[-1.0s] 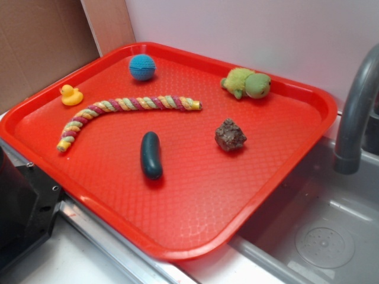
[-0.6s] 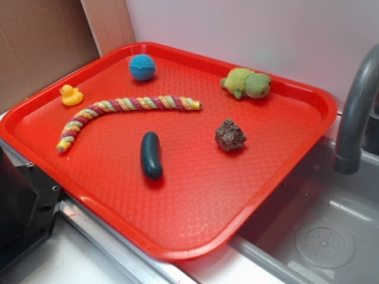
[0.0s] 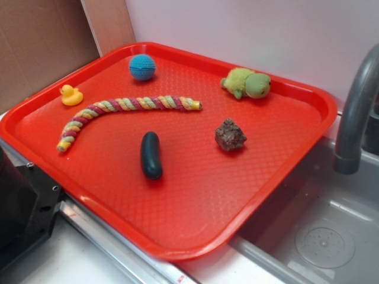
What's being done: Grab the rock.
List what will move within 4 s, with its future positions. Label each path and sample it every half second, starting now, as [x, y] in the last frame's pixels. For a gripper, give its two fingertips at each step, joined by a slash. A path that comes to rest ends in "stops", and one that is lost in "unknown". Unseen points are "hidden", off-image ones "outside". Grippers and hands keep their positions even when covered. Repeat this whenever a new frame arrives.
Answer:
brown rough rock: [230, 135] [230, 135] [230, 135] [230, 135] [230, 135] [230, 135] [226, 133] [220, 120] [219, 76]
robot's right gripper: outside outside [200, 7]/[239, 9] [227, 50]/[267, 65] [212, 82]/[248, 107] [210, 108]/[247, 131] [202, 121]/[238, 145] [204, 132]/[232, 152] [204, 83]/[231, 98]

